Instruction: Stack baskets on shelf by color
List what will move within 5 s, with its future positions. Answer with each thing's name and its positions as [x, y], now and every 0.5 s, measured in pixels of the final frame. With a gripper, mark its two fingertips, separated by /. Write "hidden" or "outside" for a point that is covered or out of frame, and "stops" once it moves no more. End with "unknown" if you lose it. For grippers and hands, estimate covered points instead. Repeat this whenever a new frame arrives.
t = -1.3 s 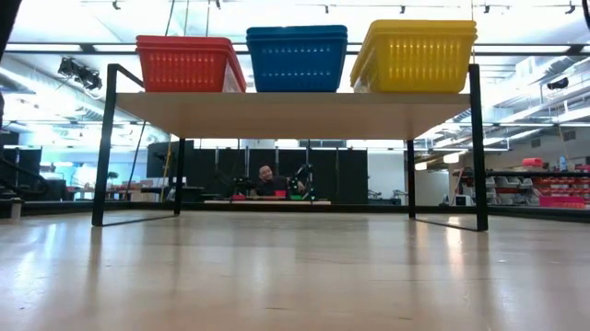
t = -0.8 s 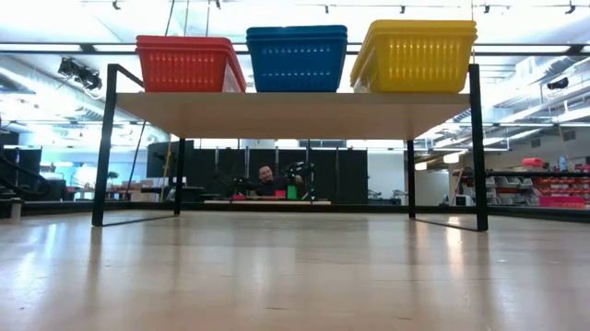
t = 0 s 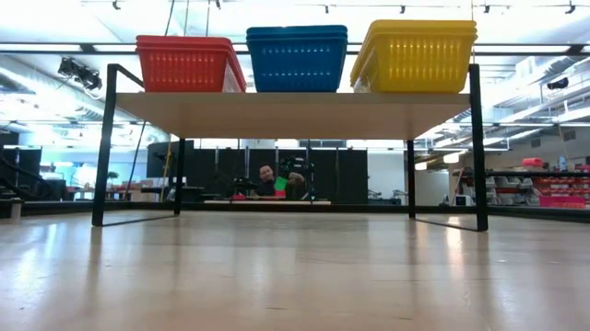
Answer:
robot's left gripper: outside outside outside outside [142, 18]/[142, 18] [130, 26]/[129, 25] [133, 31]/[129, 27] stops
robot's right gripper: outside outside [421, 2]/[421, 2] [456, 5]/[456, 5] [452, 28]/[452, 28] [451, 47]/[450, 48] [454, 53]/[454, 54] stops

